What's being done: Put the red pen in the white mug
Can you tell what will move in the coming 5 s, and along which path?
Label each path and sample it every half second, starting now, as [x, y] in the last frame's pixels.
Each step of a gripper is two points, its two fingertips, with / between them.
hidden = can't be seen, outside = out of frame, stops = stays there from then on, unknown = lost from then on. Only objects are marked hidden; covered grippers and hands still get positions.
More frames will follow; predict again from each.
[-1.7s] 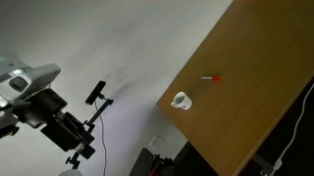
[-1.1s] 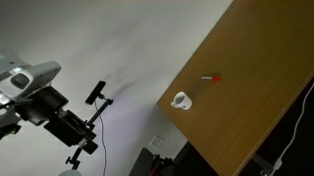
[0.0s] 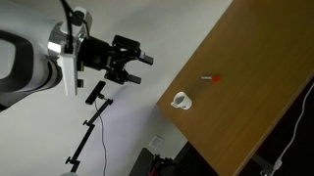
gripper: [152, 61]/[141, 80] [163, 60]/[150, 79] [169, 66]/[157, 84] [169, 65]/[157, 83] [172, 56]/[165, 73] [184, 59]/[179, 74] [196, 67]/[191, 80] [201, 68]/[195, 81] [202, 70]/[197, 82] [207, 71]/[202, 83] [208, 71]/[202, 83]

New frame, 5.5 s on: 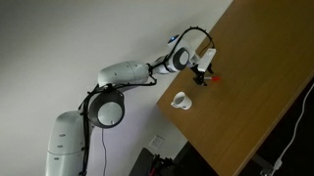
red-capped pen: [210, 78] [210, 78] [211, 78] [212, 77] [214, 74] [208, 75] [200, 79] [192, 84] [184, 88] [177, 92] [170, 94]
gripper: [212, 74]/[206, 85] [214, 72]/[209, 82] [214, 73]/[210, 81] [213, 76]/[212, 78] [215, 73]/[214, 75] [210, 74]/[209, 76] [203, 78]/[202, 80] [195, 83]/[194, 86] [186, 87]/[186, 89] [179, 92]/[179, 94] [169, 93]/[169, 95]

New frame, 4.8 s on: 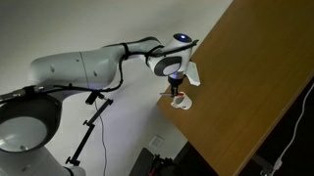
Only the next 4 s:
red-capped pen: [172, 94] [166, 93] [166, 95] [165, 96] [165, 97] [173, 101] [178, 103] stops
gripper: [173, 94]/[173, 96] [167, 93]/[167, 95] [167, 95]/[168, 97] [166, 97]/[166, 100] [166, 97]/[166, 100] [169, 98]/[169, 101] [169, 93]/[170, 102] [158, 87]/[161, 98] [151, 87]/[154, 98]

